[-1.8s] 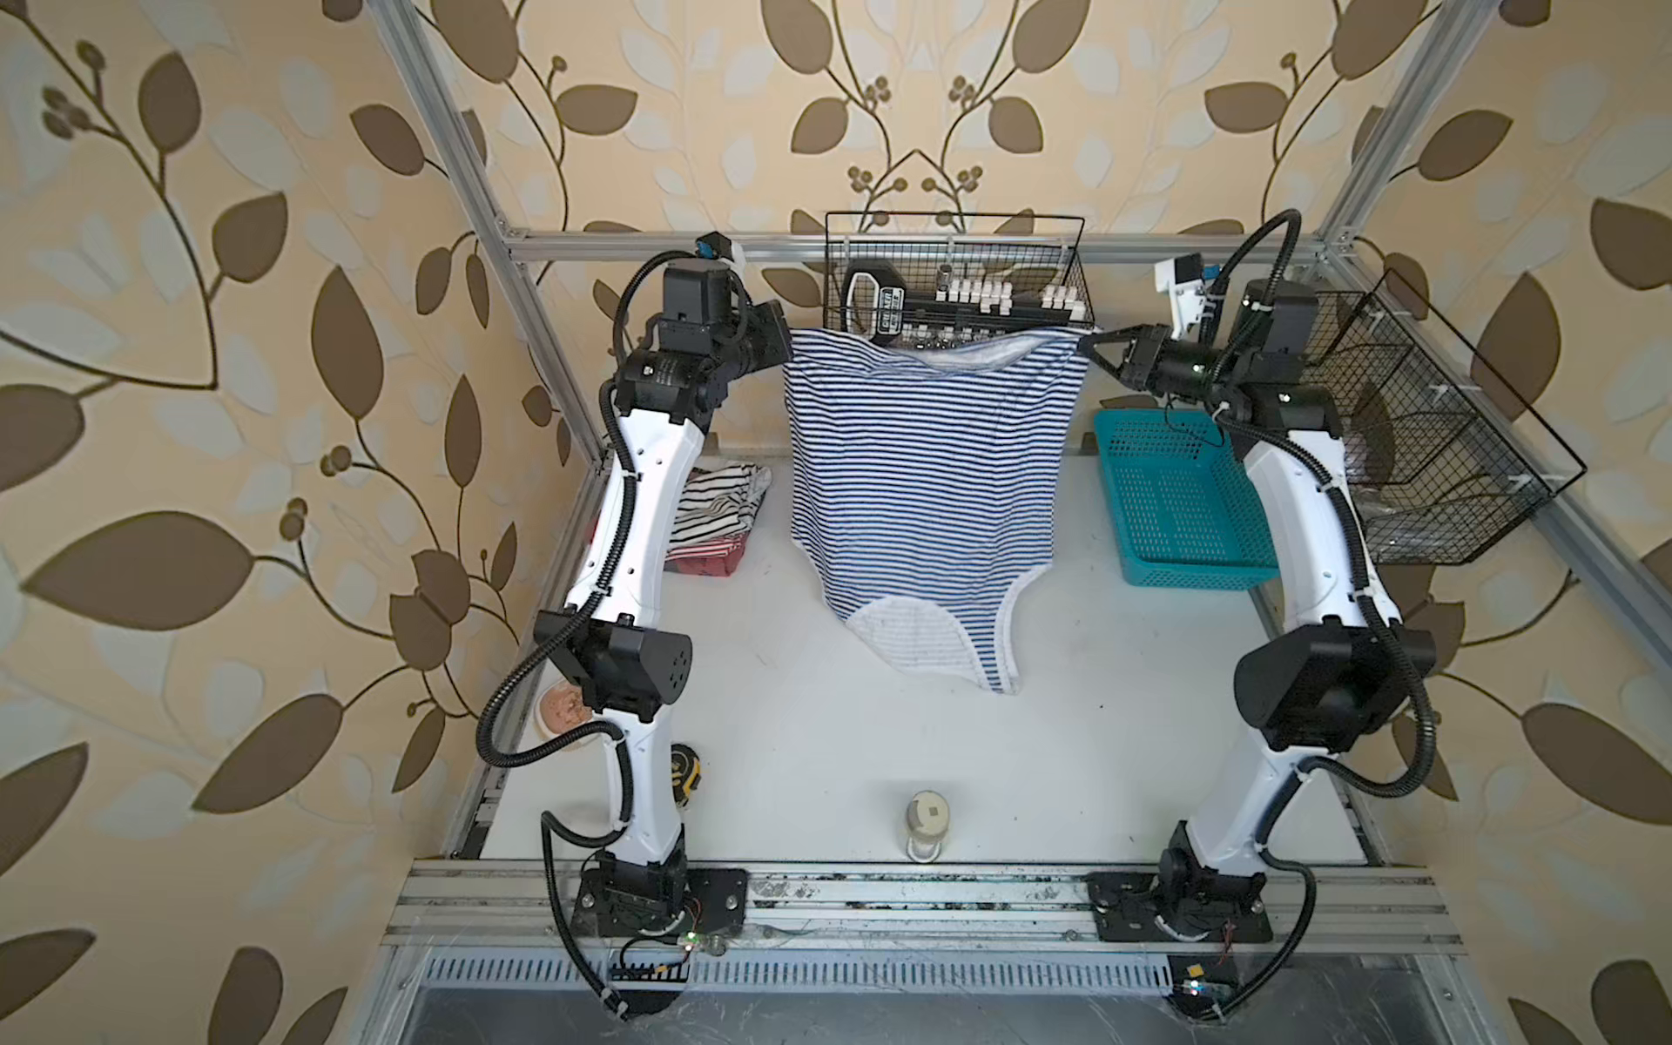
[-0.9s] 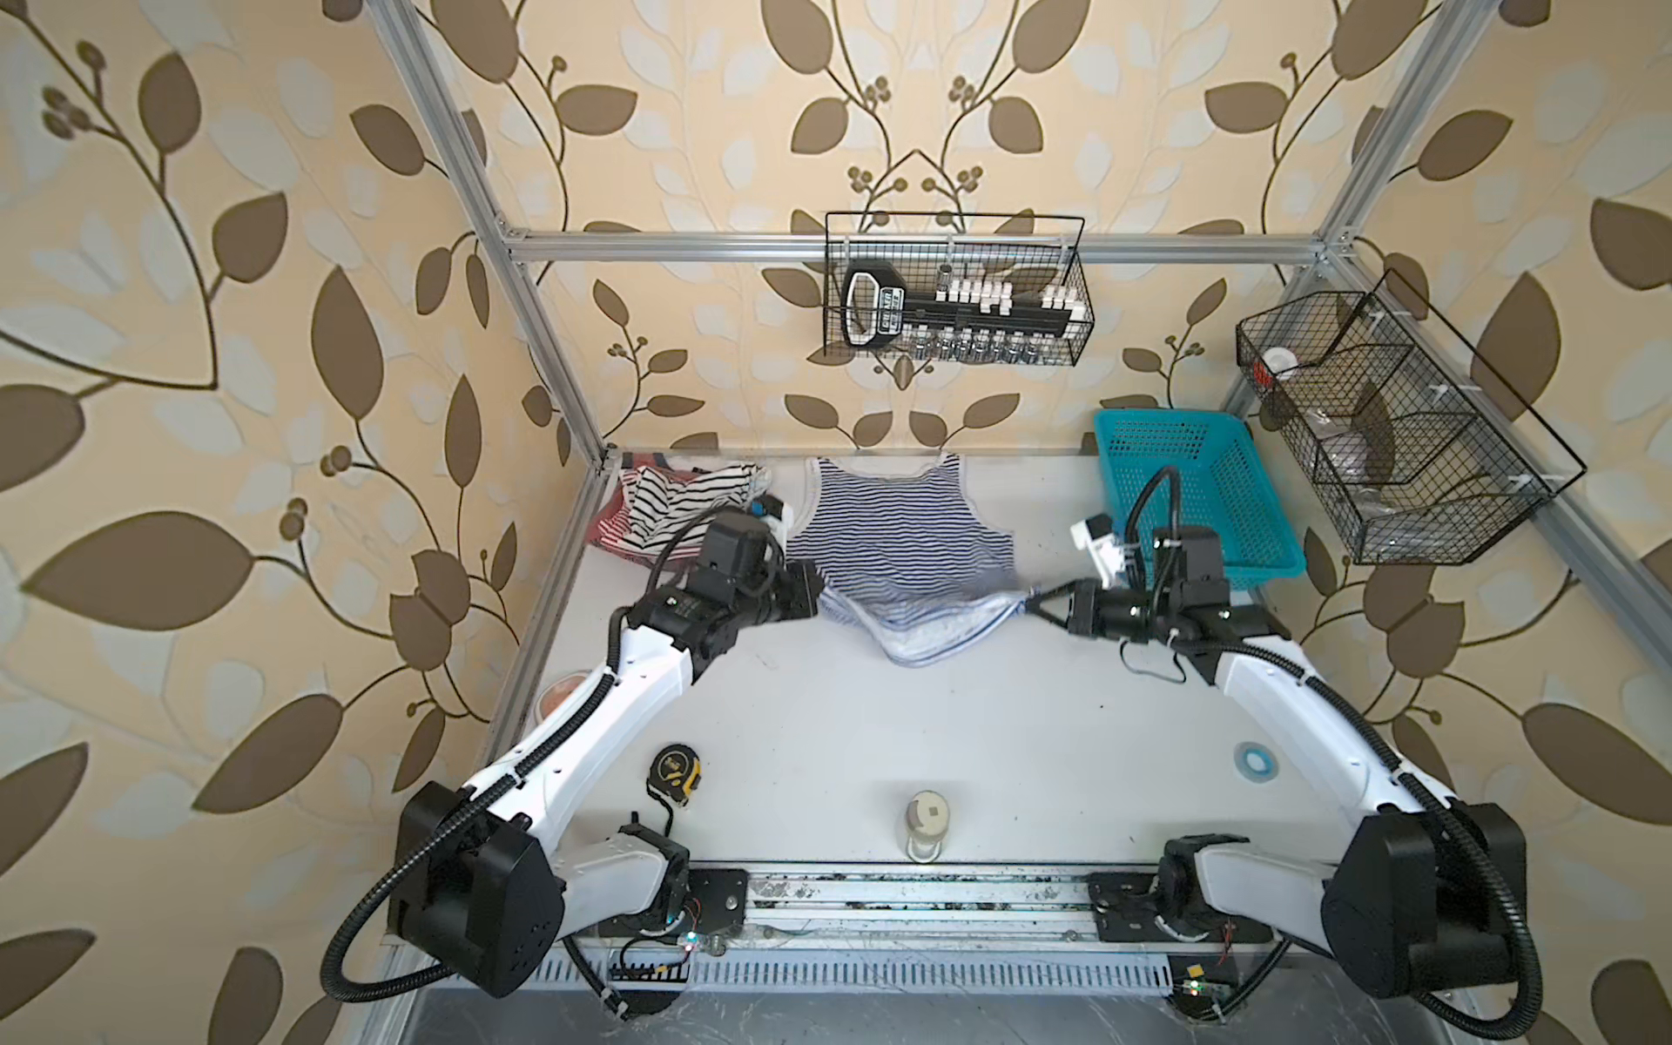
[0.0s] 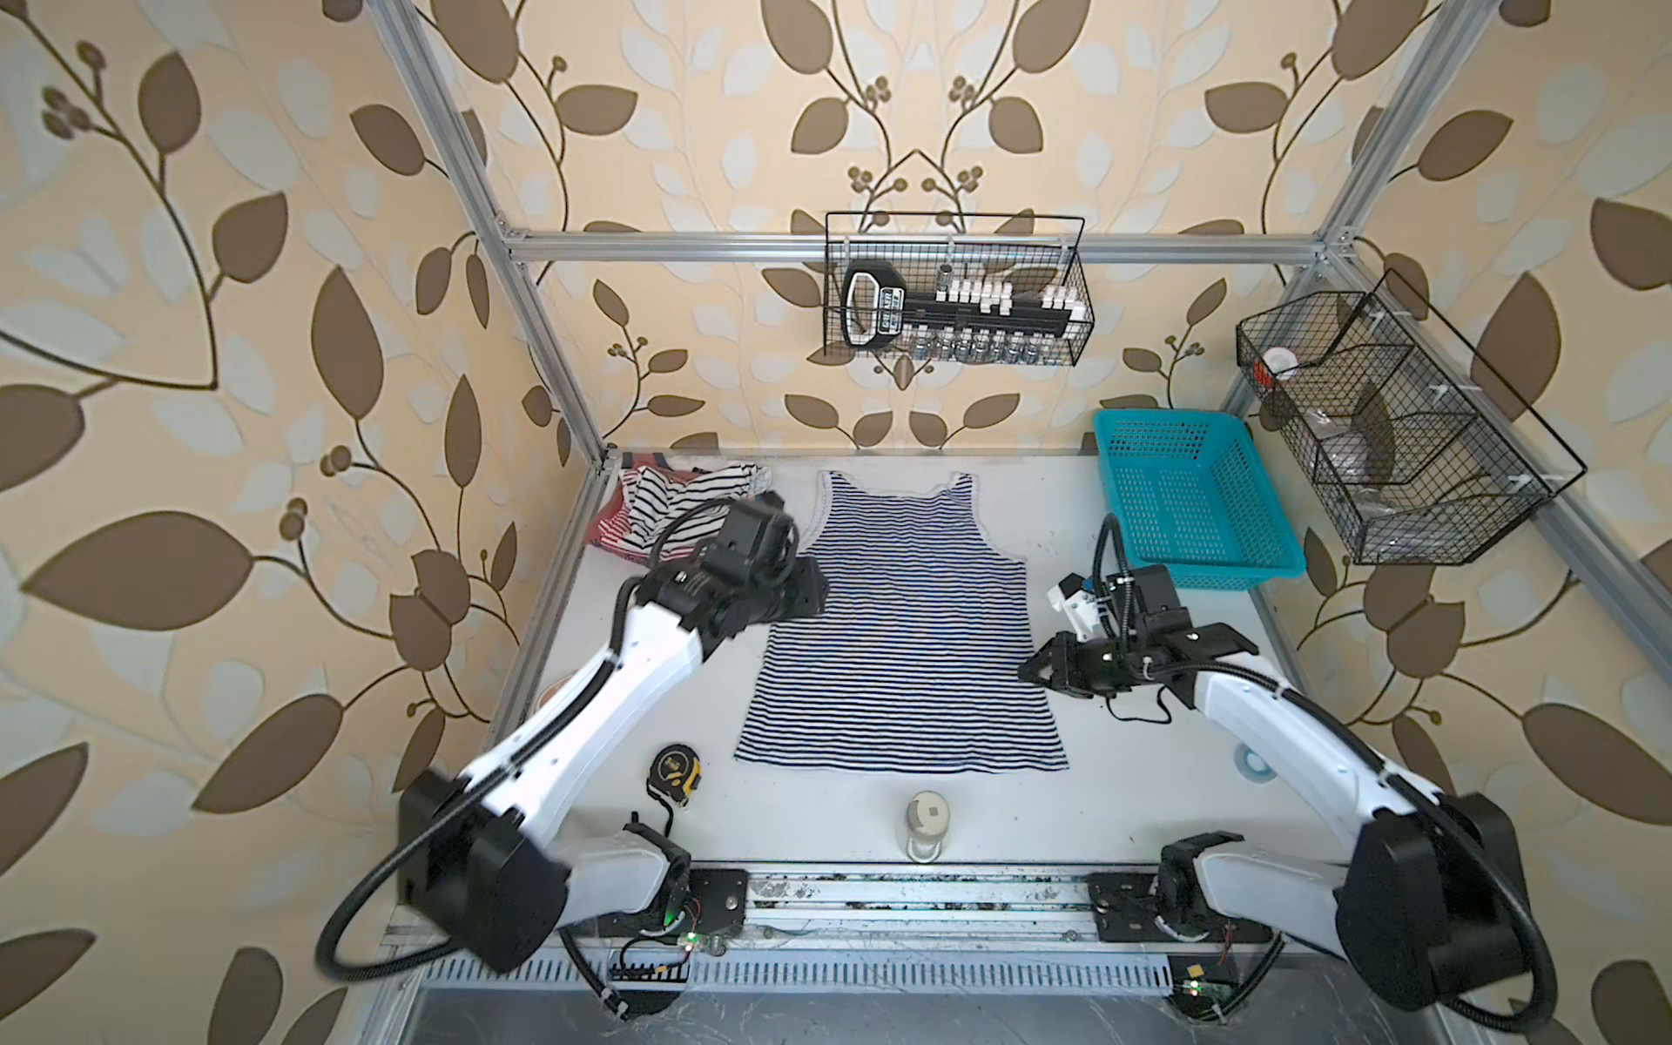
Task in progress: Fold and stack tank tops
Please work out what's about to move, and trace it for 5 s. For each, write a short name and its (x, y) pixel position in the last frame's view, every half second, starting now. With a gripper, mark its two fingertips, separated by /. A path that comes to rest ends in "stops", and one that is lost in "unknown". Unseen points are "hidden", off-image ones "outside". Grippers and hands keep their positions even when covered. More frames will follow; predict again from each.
blue and white striped tank top: (901, 637) (901, 637) (910, 638) (921, 639) (931, 637) (941, 631) (937, 630) (930, 630) (930, 630) (924, 625) (918, 622)
robot's left gripper: (799, 593)/(826, 588) (866, 551)/(880, 552) (832, 557)/(844, 555) (819, 580)/(829, 573) (809, 624)/(818, 614) (812, 657)/(823, 646) (829, 668)/(840, 656) (810, 603)/(828, 587) (821, 574)/(833, 569) (791, 584)/(801, 578) (787, 588)/(799, 580)
robot's right gripper: (1019, 673)/(1025, 675) (987, 714)/(991, 715) (993, 708)/(994, 708) (1031, 670)/(1036, 671) (1041, 639)/(1043, 639) (1035, 586)/(1035, 586) (1022, 551)/(1025, 552) (1018, 532)/(1027, 535) (1026, 691)/(1026, 691) (1040, 712)/(1041, 713) (1045, 700)/(1054, 701)

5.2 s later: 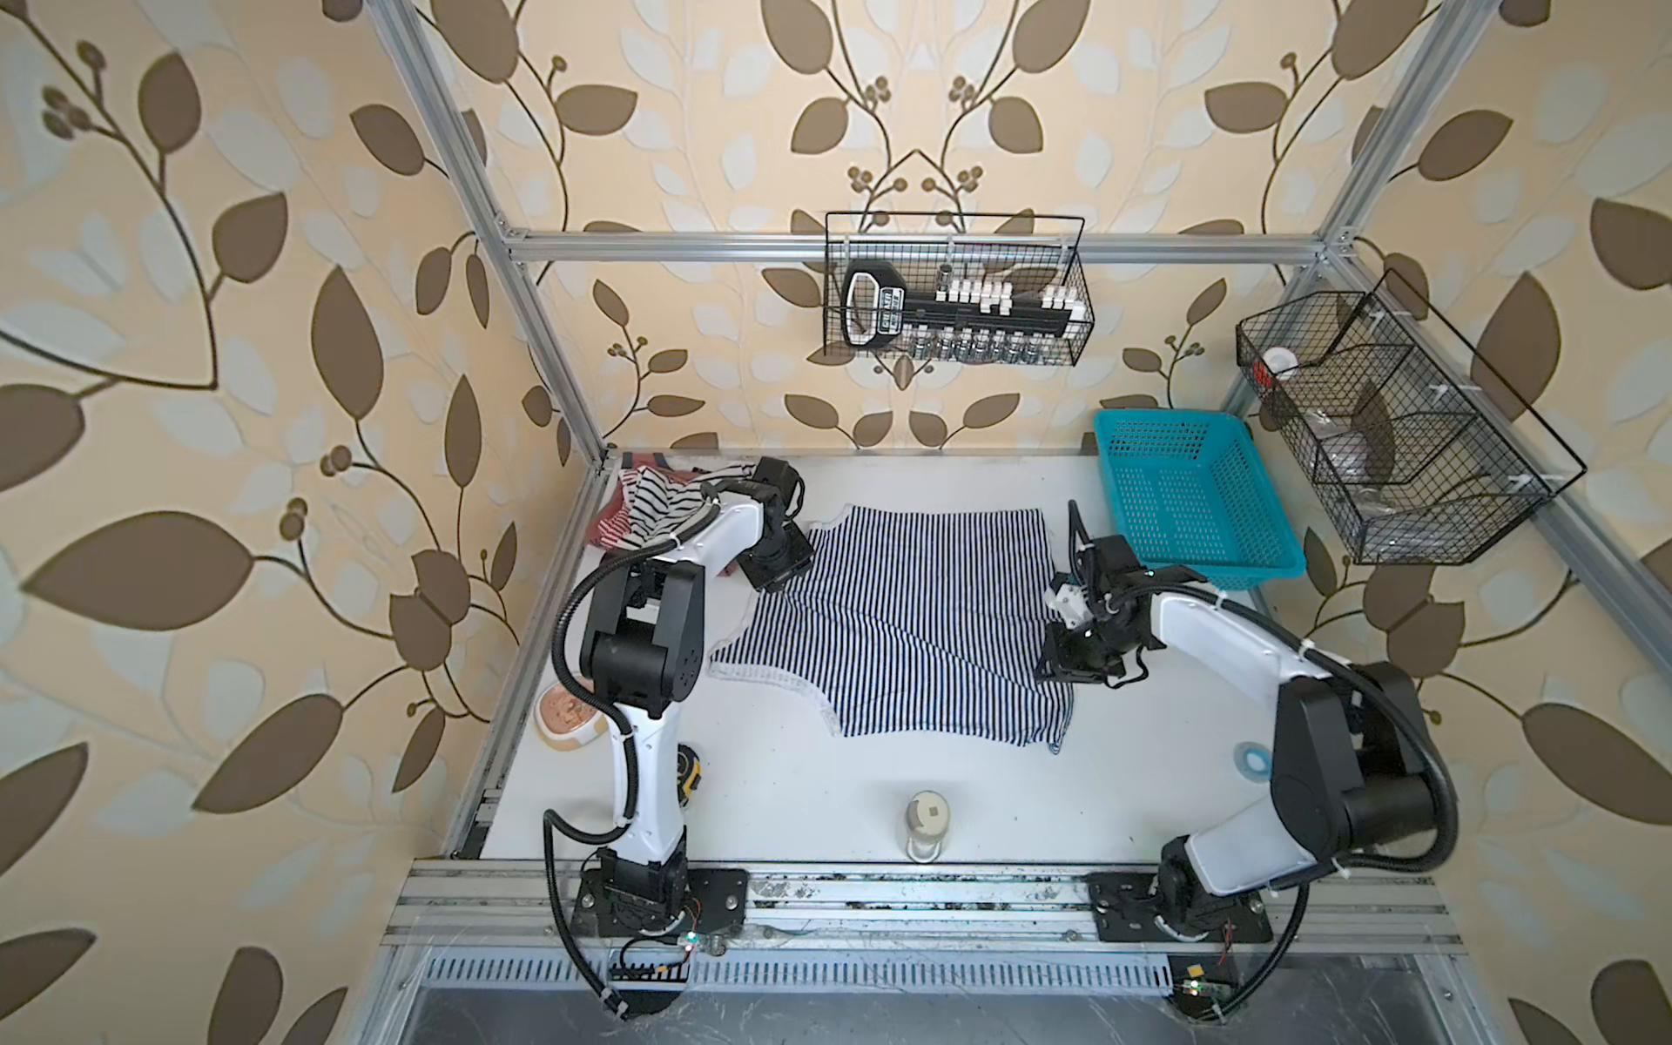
robot's left gripper: (783, 585)/(800, 574) (794, 623)/(814, 616) (794, 721)/(825, 715) (796, 735)/(827, 728) (804, 735)/(819, 731) (807, 734)/(827, 729) (820, 742)/(853, 735) (827, 749)/(846, 745) (839, 742)/(840, 742) (844, 706)/(845, 706) (847, 665)/(847, 665)
robot's right gripper: (1037, 676)/(1051, 678) (1069, 726)/(1080, 727) (1060, 759)/(1081, 761) (1046, 747)/(1067, 750) (1062, 749)/(1062, 749) (1071, 752)/(1072, 752) (1074, 759)/(1074, 759) (1074, 760)/(1075, 760) (1077, 758)/(1078, 758) (1080, 747)/(1081, 747) (1081, 712)/(1081, 712)

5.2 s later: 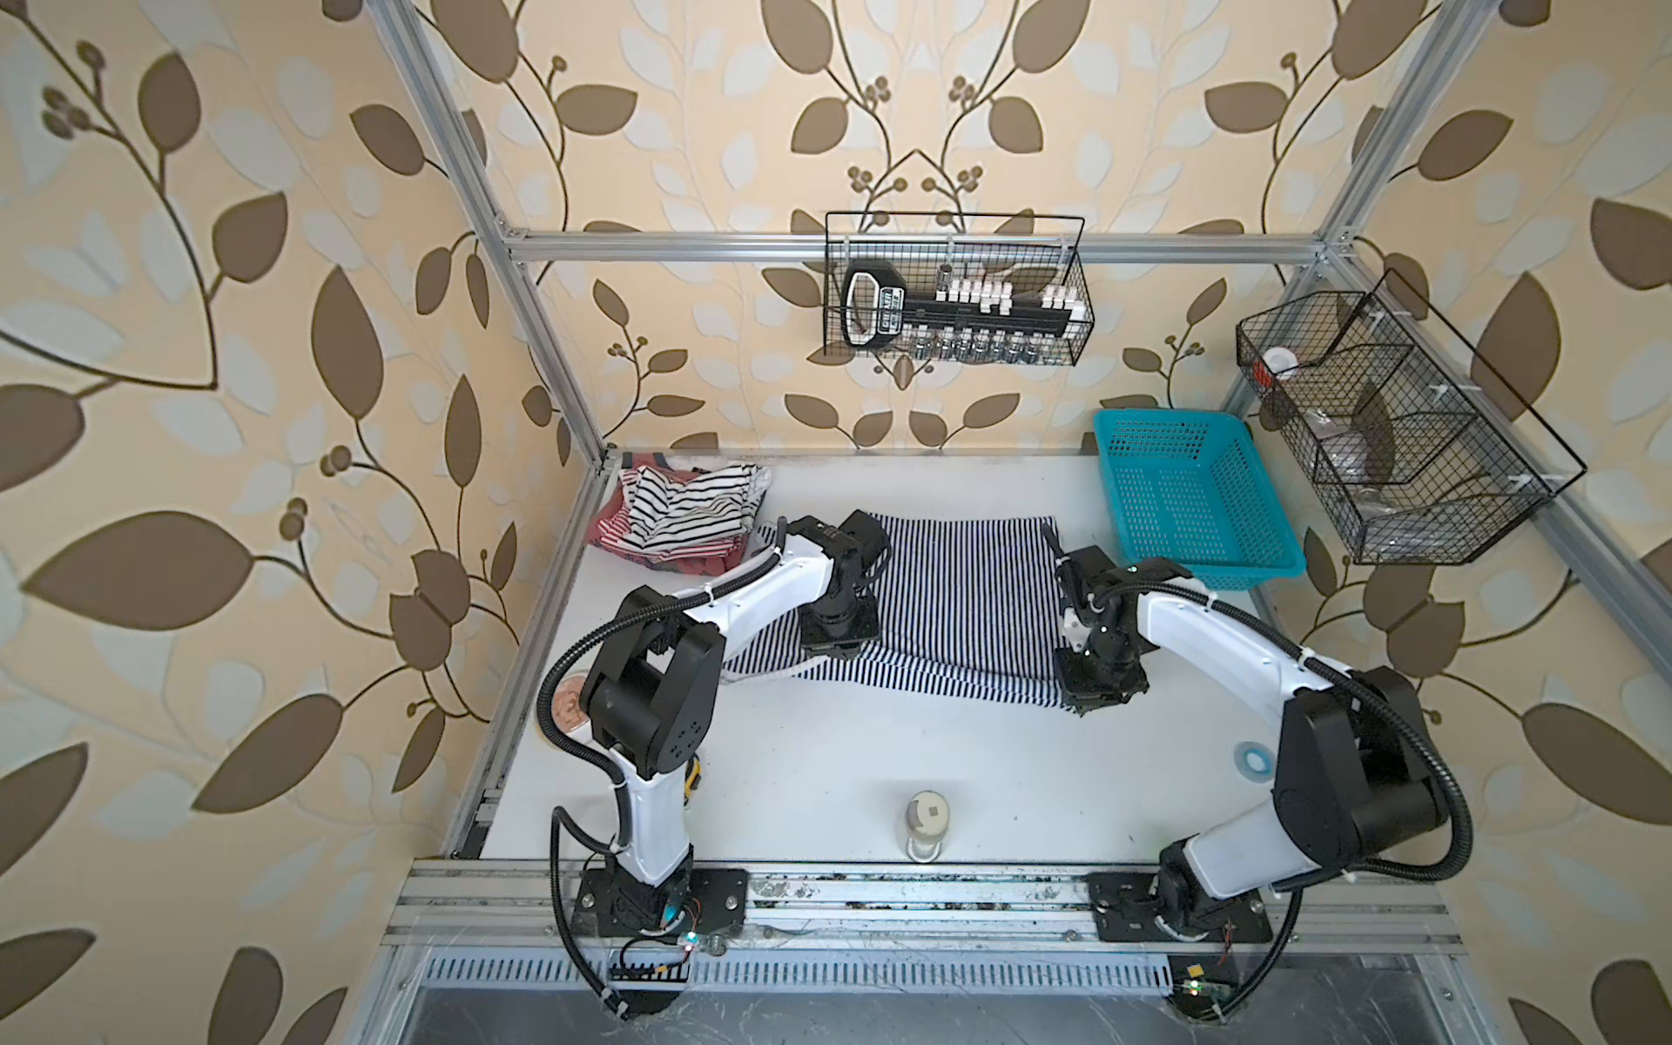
robot's left gripper: (849, 656)/(849, 656) (849, 637)/(850, 637) (849, 623)/(850, 623) (848, 626)/(853, 626) (829, 588)/(842, 585) (817, 631)/(827, 628) (808, 652)/(816, 650) (796, 686)/(804, 684) (807, 589)/(826, 583) (817, 560)/(841, 553) (825, 534)/(847, 524)
robot's right gripper: (1079, 709)/(1080, 709) (1077, 684)/(1078, 684) (1070, 669)/(1070, 669) (1064, 655)/(1075, 655) (1068, 627)/(1084, 627) (1038, 653)/(1038, 653) (1036, 664)/(1037, 664) (1041, 693)/(1041, 693) (1036, 630)/(1049, 631) (1050, 578)/(1062, 581) (1040, 542)/(1052, 547)

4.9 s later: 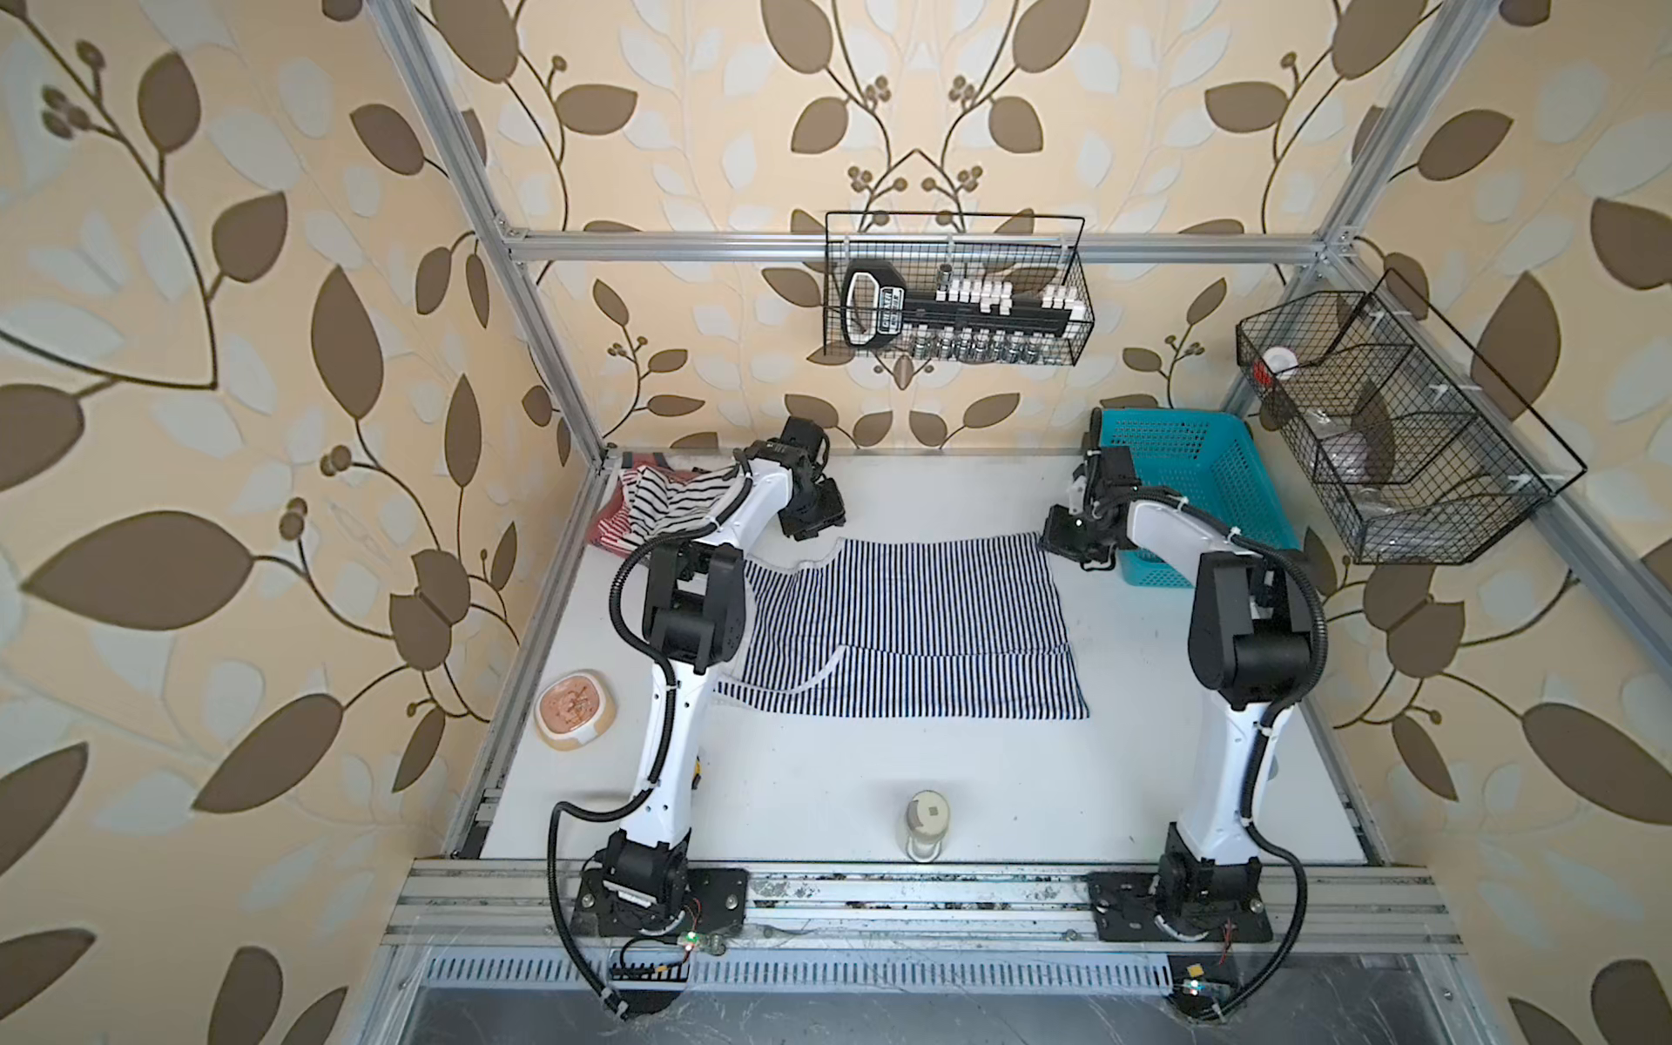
robot's left gripper: (821, 532)/(843, 523) (830, 535)/(851, 525) (833, 538)/(851, 530) (837, 542)/(850, 536) (845, 545)/(848, 544) (846, 546)/(846, 546) (846, 532)/(846, 532) (840, 538)/(841, 538) (834, 570)/(834, 569) (839, 601)/(840, 601) (836, 612)/(836, 612)
robot's right gripper: (1041, 544)/(1053, 548) (1034, 529)/(1047, 534) (1034, 530)/(1045, 535) (1032, 531)/(1038, 533) (1034, 533)/(1035, 533) (1034, 535)/(1035, 535) (1040, 528)/(1040, 528) (1049, 543)/(1049, 543) (1057, 569)/(1057, 569) (1063, 595)/(1063, 596) (1062, 615)/(1063, 615)

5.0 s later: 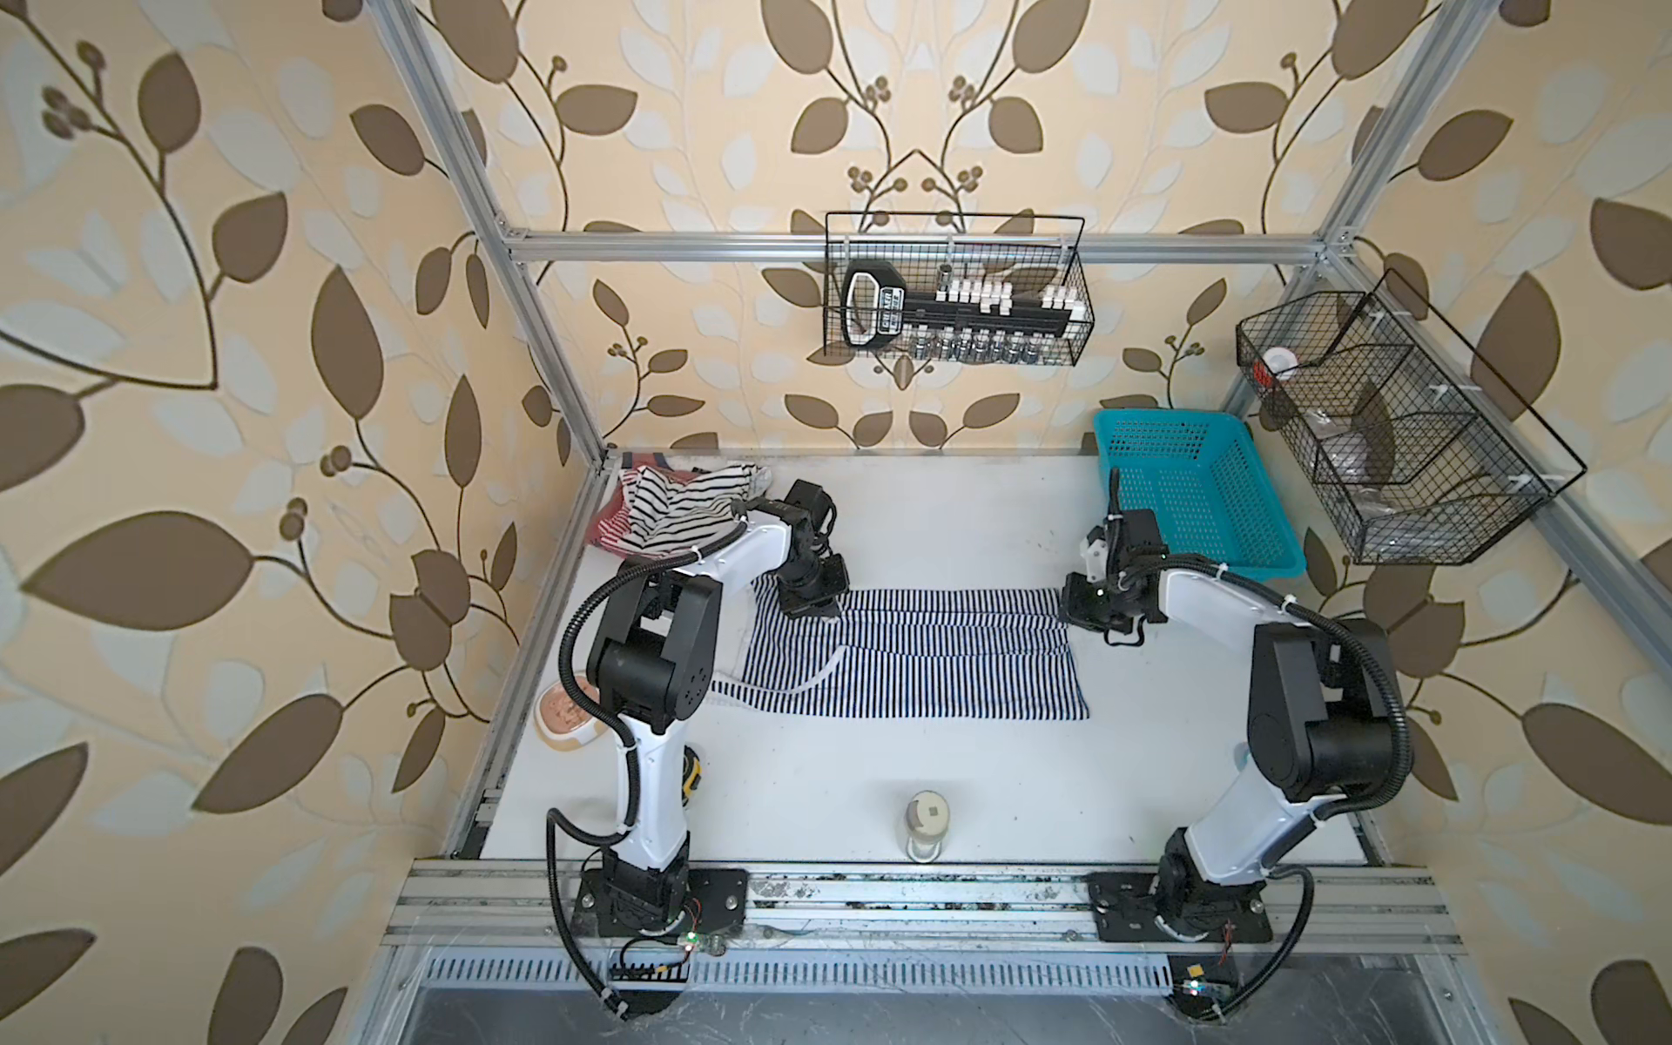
robot's left gripper: (836, 612)/(836, 612) (825, 616)/(847, 610) (851, 585)/(857, 583) (847, 620)/(847, 620) (880, 597)/(880, 597) (919, 570)/(919, 570) (947, 542)/(947, 542) (955, 526)/(956, 526) (948, 472)/(962, 466) (879, 589)/(882, 589) (831, 724)/(859, 722)
robot's right gripper: (1062, 615)/(1063, 615) (1069, 619)/(1079, 621) (1027, 606)/(1030, 606) (1013, 637)/(1013, 637) (1032, 673)/(1032, 673) (1022, 696)/(1022, 696) (973, 723)/(974, 723) (934, 724)/(937, 724) (955, 708)/(964, 710) (1002, 703)/(1015, 705) (1016, 745)/(1035, 748)

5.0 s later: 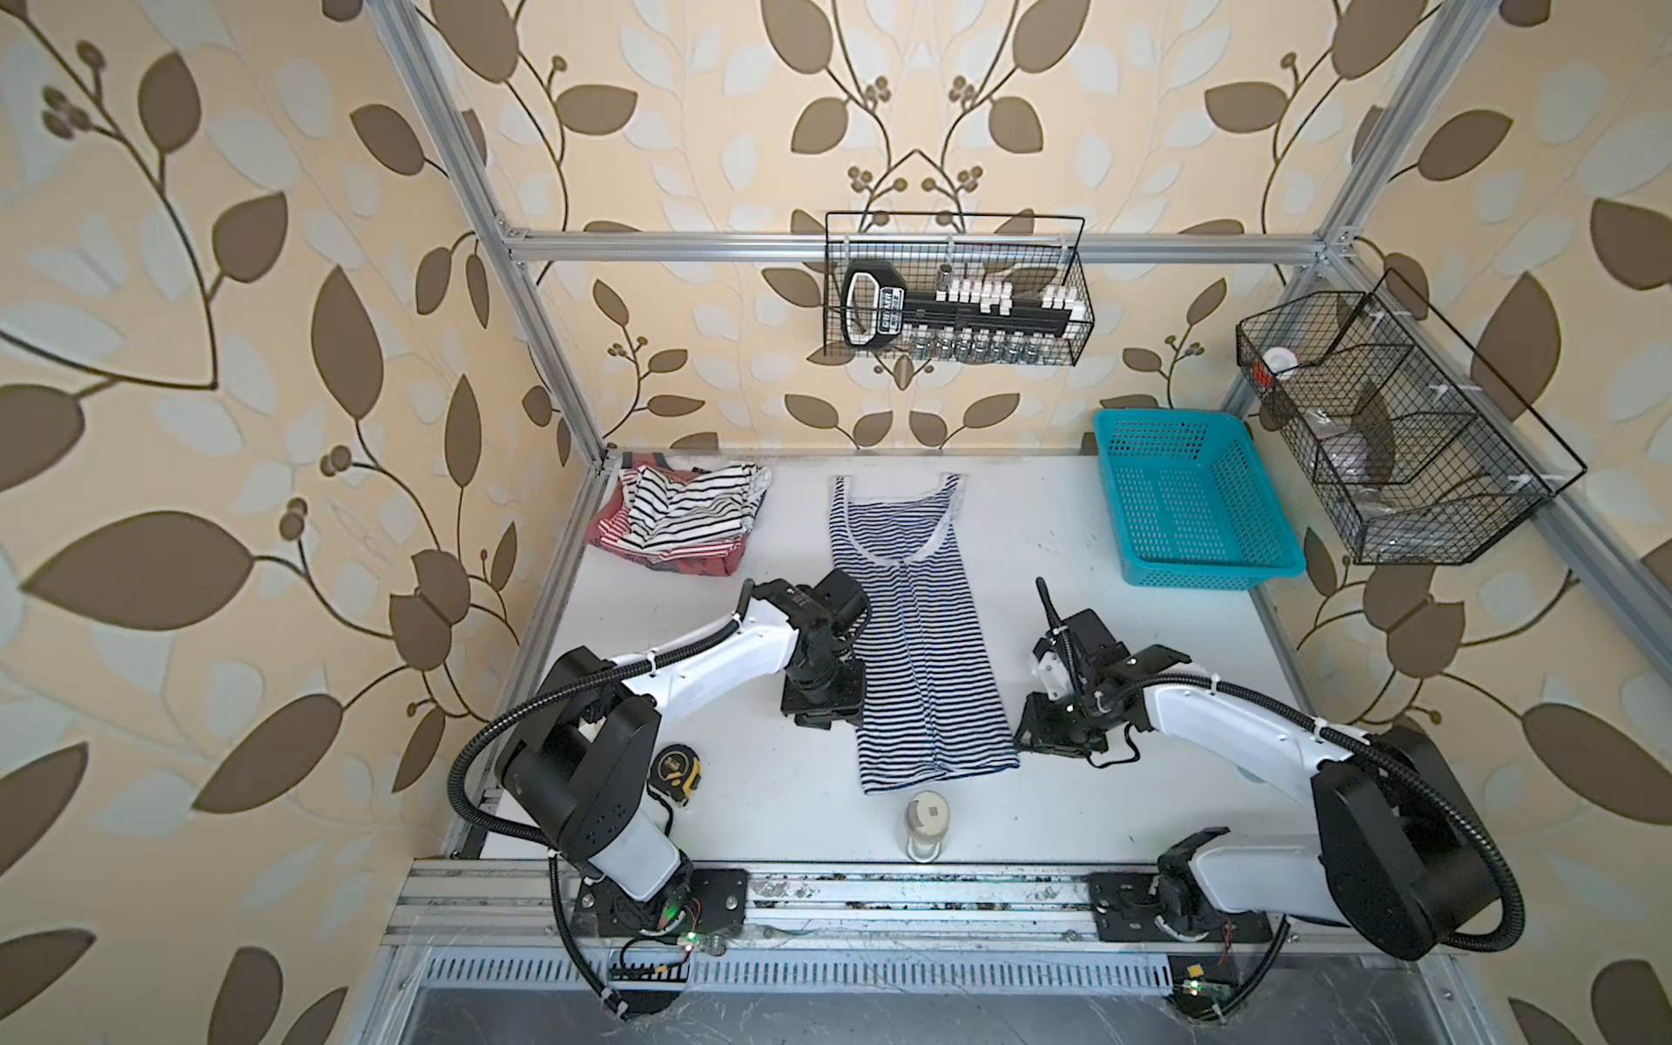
blue and white striped tank top: (920, 651) (920, 651) (920, 651) (920, 651) (920, 643) (914, 598) (914, 587) (913, 578) stops
robot's left gripper: (831, 724)/(859, 722) (838, 754)/(870, 746) (856, 783)/(884, 775) (867, 783)/(868, 782) (856, 755)/(856, 755) (851, 678)/(851, 678) (851, 621)/(852, 621) (854, 583)/(854, 583) (852, 570)/(852, 570) (851, 565)/(854, 563) (838, 561)/(858, 547)
robot's right gripper: (1016, 745)/(1035, 748) (1008, 748)/(1026, 751) (1001, 753)/(1018, 756) (1002, 766)/(1003, 766) (998, 761)/(999, 761) (987, 682)/(987, 682) (976, 621)/(976, 621) (972, 586)/(972, 587) (968, 564)/(969, 564) (966, 564)/(966, 564) (968, 545)/(979, 552)

